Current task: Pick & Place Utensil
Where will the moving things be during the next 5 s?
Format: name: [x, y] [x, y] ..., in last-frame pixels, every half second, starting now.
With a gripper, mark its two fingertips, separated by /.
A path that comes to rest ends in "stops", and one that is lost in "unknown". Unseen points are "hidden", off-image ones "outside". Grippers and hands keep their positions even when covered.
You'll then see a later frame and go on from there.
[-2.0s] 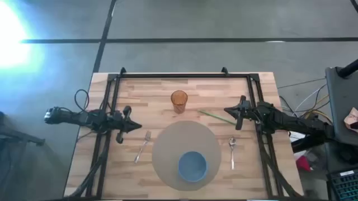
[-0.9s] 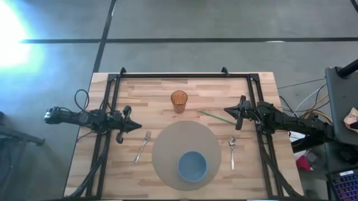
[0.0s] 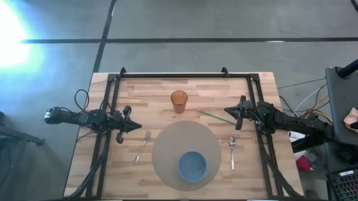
robot's left gripper: [142, 128]/[142, 128] [142, 128]/[142, 128] [142, 128]/[142, 128] [142, 128]/[142, 128] [142, 127]/[142, 127] [141, 118]/[141, 118] [138, 112]/[139, 115] [137, 98]/[140, 105] [145, 88]/[150, 93] [155, 79]/[160, 84] [163, 75]/[169, 79]

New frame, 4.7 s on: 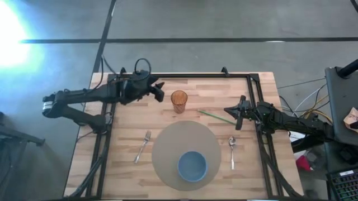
amber glass cup: [179, 102] [179, 102] [179, 102] [179, 102] [179, 102] [179, 102] [178, 102] [175, 103] [170, 105] [168, 122] [166, 134]
robot's left gripper: [159, 77]/[164, 82] [166, 75]/[171, 79] [171, 79]/[176, 83] [171, 85]/[175, 89] [172, 88]/[176, 92] [170, 92]/[174, 96] [172, 94]/[173, 95] [172, 93]/[172, 93] [165, 98]/[165, 98] [164, 118]/[164, 118] [166, 127]/[166, 127]

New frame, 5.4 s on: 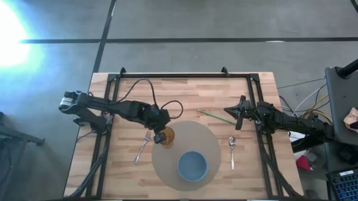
robot's left gripper: [165, 128]/[165, 128] [163, 128]/[163, 128] [163, 127]/[163, 128] [163, 125]/[164, 130] [163, 124]/[164, 129] [165, 119]/[165, 126] [168, 125]/[167, 132] [166, 139]/[165, 146] [158, 142]/[158, 148] [153, 143]/[153, 150] [154, 146]/[152, 153]
robot's right gripper: [224, 109]/[224, 109] [224, 109]/[224, 109] [224, 109]/[224, 109] [224, 109]/[224, 109] [224, 109]/[224, 109] [225, 106]/[225, 106] [235, 105]/[235, 105] [229, 109]/[229, 109] [218, 119]/[218, 119] [213, 133]/[213, 133] [207, 145]/[207, 145]

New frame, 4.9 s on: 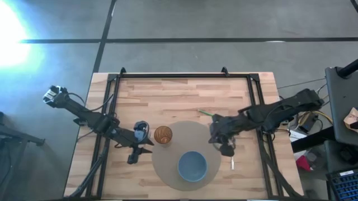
blue bowl: [192, 166] [192, 166] [192, 166] [192, 166] [192, 167] [195, 167] [193, 163] [188, 154] stops
robot's right gripper: [209, 143]/[209, 143] [203, 151]/[203, 150] [198, 156]/[197, 151] [195, 156]/[194, 151] [194, 154]/[194, 151] [194, 152]/[194, 152] [193, 149]/[193, 149] [190, 140]/[190, 140] [193, 140]/[193, 140] [192, 141]/[193, 139] [194, 140]/[195, 136]

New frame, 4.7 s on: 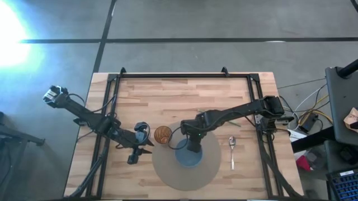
robot's left gripper: [153, 146]/[152, 153] [153, 146]/[152, 153] [153, 146]/[152, 152] [150, 149]/[149, 155] [138, 143]/[139, 149] [136, 145]/[138, 150] [137, 148]/[140, 153] [138, 147]/[141, 152] [138, 148]/[141, 152] [140, 146]/[143, 150] [140, 145]/[143, 149]
robot's right gripper: [192, 140]/[193, 138] [194, 140]/[195, 135] [199, 134]/[200, 129] [209, 127]/[210, 123] [214, 127]/[214, 123] stops

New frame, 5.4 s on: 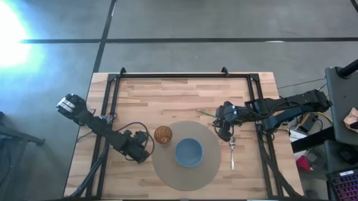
metal fork: [143, 146] [143, 146] [138, 142] [138, 132] [144, 124] [160, 121] [174, 120] [185, 124] [192, 134] [199, 144] [197, 146]
robot's left gripper: [139, 146]/[141, 148] [140, 147]/[140, 148] [135, 142]/[136, 143] [136, 131]/[137, 131] [148, 121]/[148, 122] [163, 119]/[163, 119] [176, 117]/[176, 117] [185, 121]/[185, 121] [195, 133]/[194, 133] [198, 141]/[198, 141] [198, 144]/[197, 144]
robot's right gripper: [213, 126]/[213, 123] [213, 126]/[213, 123] [213, 126]/[213, 124] [213, 126]/[213, 124] [213, 126]/[213, 124] [212, 125]/[212, 123] [210, 120]/[210, 118] [209, 114]/[210, 112] [208, 110]/[209, 105] [199, 120]/[200, 115] [194, 131]/[194, 126]

